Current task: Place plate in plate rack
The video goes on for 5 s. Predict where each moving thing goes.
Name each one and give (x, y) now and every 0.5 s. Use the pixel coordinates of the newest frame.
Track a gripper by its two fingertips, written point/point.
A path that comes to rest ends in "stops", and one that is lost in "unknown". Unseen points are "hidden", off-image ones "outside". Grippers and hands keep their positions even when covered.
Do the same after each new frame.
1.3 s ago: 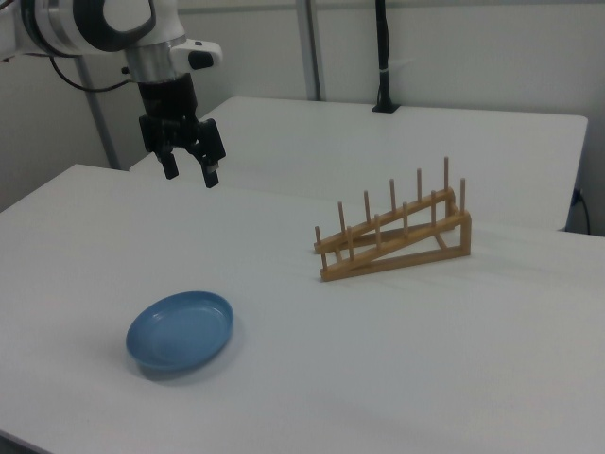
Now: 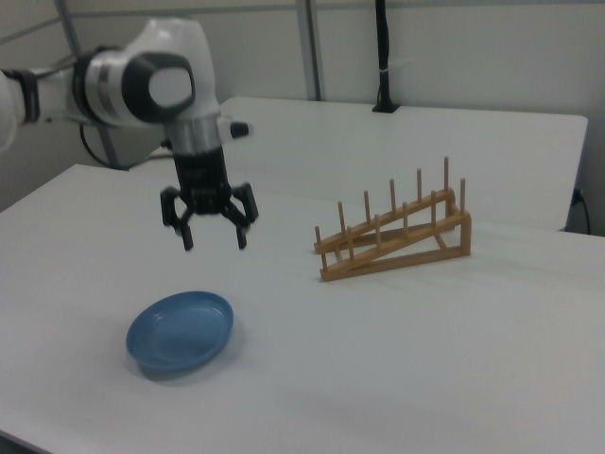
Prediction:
blue plate: (180, 331) (189, 321) (197, 312) (214, 295) (278, 232) (341, 169) (377, 146) (388, 158) (393, 170) (393, 180) (390, 190)
gripper: (242, 248)/(193, 249) (250, 322)/(214, 323) (242, 332)/(236, 333) (255, 279)/(252, 280) (308, 192)/(306, 192) (369, 142)/(367, 142) (403, 148)/(401, 149) (408, 158)/(406, 158) (412, 165)/(410, 165) (413, 166)/(402, 168) (408, 159)/(380, 164)

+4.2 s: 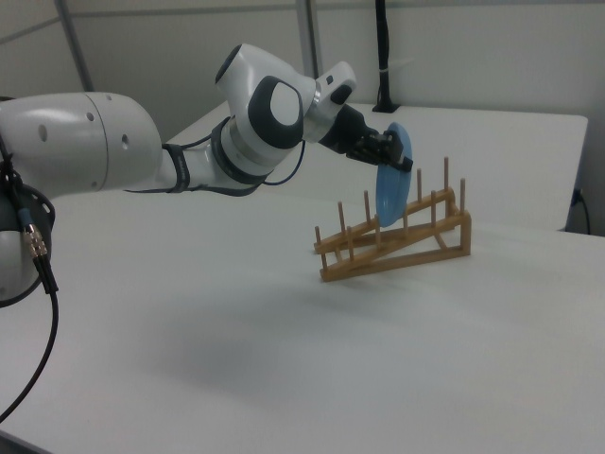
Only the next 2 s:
blue plate: (394, 175) (391, 185) (388, 195) stops
gripper: (410, 167)/(408, 168) (415, 163)/(393, 168) (393, 154)/(364, 156) (326, 159)/(302, 149) (243, 180)/(215, 171)

